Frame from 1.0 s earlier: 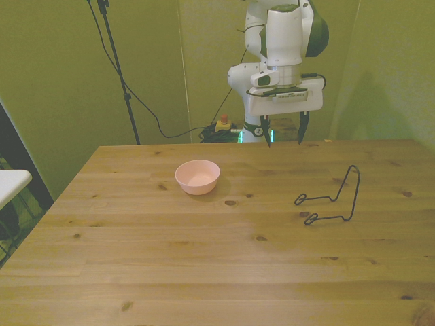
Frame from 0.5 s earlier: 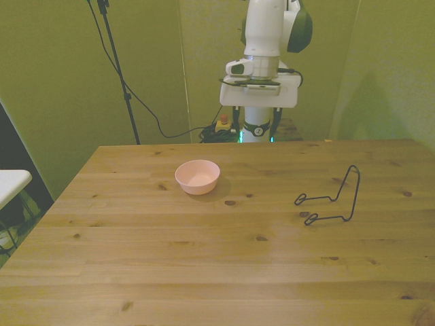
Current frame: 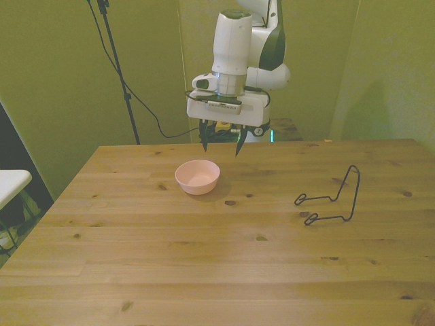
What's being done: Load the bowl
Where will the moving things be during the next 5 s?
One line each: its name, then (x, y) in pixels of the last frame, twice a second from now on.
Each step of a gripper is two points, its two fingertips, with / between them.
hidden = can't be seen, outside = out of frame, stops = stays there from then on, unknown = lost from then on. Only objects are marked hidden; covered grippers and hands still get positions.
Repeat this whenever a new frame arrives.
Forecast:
pink bowl: (198, 177) (198, 177) (198, 177) (197, 177) (195, 179) (210, 163) (288, 151) (301, 157) (314, 162) (322, 169) (327, 176)
robot gripper: (205, 152)/(236, 157) (200, 177)/(229, 182) (202, 182)/(224, 187) (207, 183)/(220, 187) (212, 182)/(217, 187) (226, 156)/(232, 162) (309, 141)/(315, 145) (318, 143)/(324, 144) (327, 145)/(333, 144) (333, 150)/(339, 148) (337, 157)/(343, 155)

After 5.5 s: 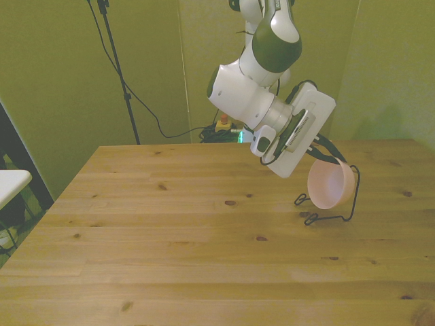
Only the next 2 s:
pink bowl: (332, 183) (332, 190) stops
robot gripper: (341, 164)/(347, 162) (341, 171)/(347, 169) (341, 173)/(348, 170) (342, 175)/(349, 166) (334, 177)/(348, 157)

